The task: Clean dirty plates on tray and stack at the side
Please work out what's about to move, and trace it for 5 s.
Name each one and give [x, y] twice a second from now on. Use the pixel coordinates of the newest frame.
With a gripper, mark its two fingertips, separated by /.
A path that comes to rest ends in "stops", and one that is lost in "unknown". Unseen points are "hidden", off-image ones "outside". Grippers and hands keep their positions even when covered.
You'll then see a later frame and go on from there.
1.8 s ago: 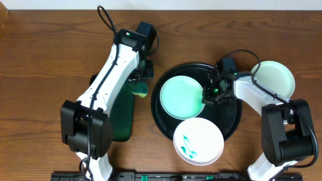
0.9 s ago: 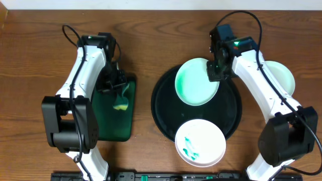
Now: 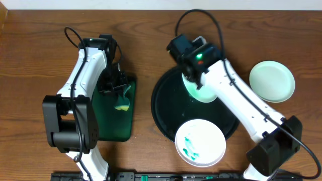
mint green plate: [201, 79] [197, 78] [198, 78] [191, 79] [213, 71] [256, 77] [265, 81] [273, 83] stops
robot's right gripper: [216, 66]/[216, 66] [203, 64]/[203, 64] [203, 63]/[203, 63] [200, 71]/[200, 71] [232, 69]/[232, 69] [278, 88]/[278, 88] [287, 96]/[287, 96] [292, 98]/[292, 98] [284, 87]/[295, 102] [260, 72]/[276, 85] [221, 105]/[239, 112]

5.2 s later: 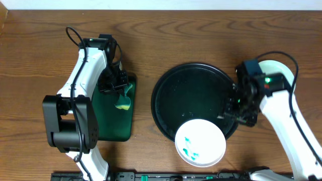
white plate: [200, 143] [200, 143] [199, 142] [198, 138] [197, 131] [198, 116] [197, 112] [196, 112] [198, 110] [199, 108] [199, 107]
green and yellow sponge: [124, 97] [124, 97] [124, 97] [124, 97] [124, 97] [123, 97] [116, 101] [115, 102] [120, 99] [155, 104] [191, 110]
robot's left gripper: [121, 95]/[122, 95] [121, 95]/[122, 95] [121, 95]/[122, 95] [121, 95]/[122, 95] [121, 95]/[122, 95] [121, 96]/[122, 95] [111, 95]/[112, 95] [113, 98]/[114, 98] [113, 94]/[114, 94] [165, 98]/[166, 98] [196, 112]/[197, 112]
robot's right gripper: [218, 117]/[236, 123] [218, 144]/[234, 152] [216, 151]/[225, 157] [219, 154]/[219, 154] [220, 134]/[220, 134] [223, 120]/[223, 120] [218, 117]/[218, 117] [219, 116]/[219, 116] [220, 115]/[220, 115] [221, 111]/[221, 111] [220, 112]/[220, 112]

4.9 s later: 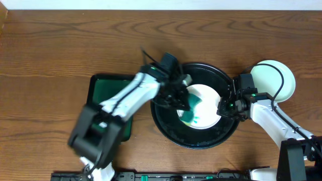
white plate: [199, 107] [198, 107] [195, 106] [193, 105] [194, 105] [194, 105] [194, 105] [192, 104] [189, 100] [187, 99] [185, 99]
green and yellow sponge: [190, 109] [196, 113] [189, 112] [179, 104] [183, 103] [185, 106] [186, 108] [192, 106] [185, 99] [173, 96] [170, 96]
round black tray: [196, 105] [196, 105] [197, 105] [196, 105] [197, 105] [196, 104] [195, 104] [193, 103] [191, 100] [189, 99] [187, 99]
robot's left gripper: [188, 109]/[189, 109] [200, 117]/[201, 117] [185, 111]/[186, 111] [172, 97]/[173, 97] [183, 98]/[184, 98] [185, 100]/[186, 101] [184, 102]/[185, 102] [204, 104]/[205, 104] [181, 94]/[182, 94] [166, 92]/[167, 92] [167, 91]/[168, 91]
robot's right gripper: [220, 112]/[220, 112] [219, 113]/[219, 113] [216, 115]/[216, 115] [214, 114]/[214, 114] [215, 114]/[215, 114] [215, 111]/[219, 112] [212, 103]/[212, 103] [212, 103]/[212, 103] [207, 105]/[207, 105] [207, 106]/[207, 106] [204, 110]/[204, 110]

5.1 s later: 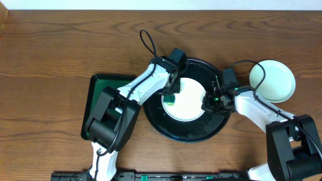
white plate: [184, 100] [185, 100] [188, 101] [193, 99] [195, 94] [194, 98] [192, 102] [191, 104] [190, 106] [191, 109] [191, 109]
green and yellow sponge: [170, 96] [171, 98] [177, 104] [184, 102] [193, 92] [190, 94] [187, 96] [183, 98] [178, 102] [184, 110] [184, 103]
round black tray: [187, 100] [187, 100] [190, 100] [194, 100] stops
robot's left gripper: [166, 91]/[167, 91] [166, 93]/[167, 94] [178, 103]/[179, 103] [184, 94]/[185, 94] [192, 85]/[193, 85] [192, 86]/[193, 87] [191, 88]/[192, 88] [187, 93]/[188, 94] [171, 98]/[172, 98] [190, 112]/[191, 112] [183, 99]/[184, 100]
robot's right gripper: [203, 110]/[203, 110] [205, 108]/[205, 108] [208, 104]/[208, 104] [212, 104]/[212, 104] [213, 104]/[213, 104] [212, 105]/[212, 105] [211, 110]/[211, 110] [212, 113]/[212, 113] stops

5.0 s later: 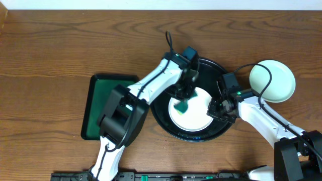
white plate: [191, 109] [191, 108] [191, 97] [198, 95] [206, 93] [214, 90] [224, 84] [233, 78] [237, 73] stops
green and yellow sponge: [184, 103] [148, 96] [120, 98] [121, 101] [122, 105] [123, 107] [123, 107] [123, 106] [121, 104] [115, 100] [113, 98]
robot's left gripper: [183, 99]/[184, 100] [144, 85]/[145, 86] [117, 93]/[118, 93] [119, 106]/[120, 106] [120, 107]/[121, 106] [120, 106]/[121, 106] [120, 106]/[121, 106] [120, 106]/[121, 106] [115, 101]/[116, 100] [106, 91]/[113, 90] [100, 92]/[117, 88]
robot's right gripper: [213, 114]/[213, 114] [213, 112]/[213, 112] [214, 96]/[214, 96] [225, 90]/[225, 90] [226, 89]/[226, 89] [235, 83]/[235, 83] [239, 78]/[239, 78] [243, 66]/[243, 66] [249, 62]/[249, 62] stops

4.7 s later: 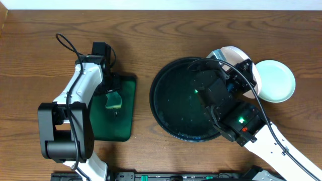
white plate: [237, 73] [235, 72] [232, 71] [214, 80] [229, 84] [272, 86] [280, 88] [266, 78] [262, 76] stops
robot's left gripper: [102, 92]/[116, 89] [100, 93]/[118, 88] [99, 93]/[117, 89] [95, 91]/[115, 86] [118, 96]/[139, 95] [120, 97]/[141, 95] [120, 98]/[141, 97] [120, 98]/[141, 96] [120, 98]/[141, 97] [102, 95]/[125, 92] [49, 124]/[76, 114]
robot's right gripper: [249, 62]/[249, 62] [249, 62]/[249, 62] [244, 64]/[244, 64] [214, 80]/[214, 80] [256, 86]/[256, 86] [300, 103]/[300, 103] [299, 103]/[299, 103] [279, 91]/[280, 92] [274, 93]/[288, 107] [298, 64]/outside [259, 78]/[295, 68]

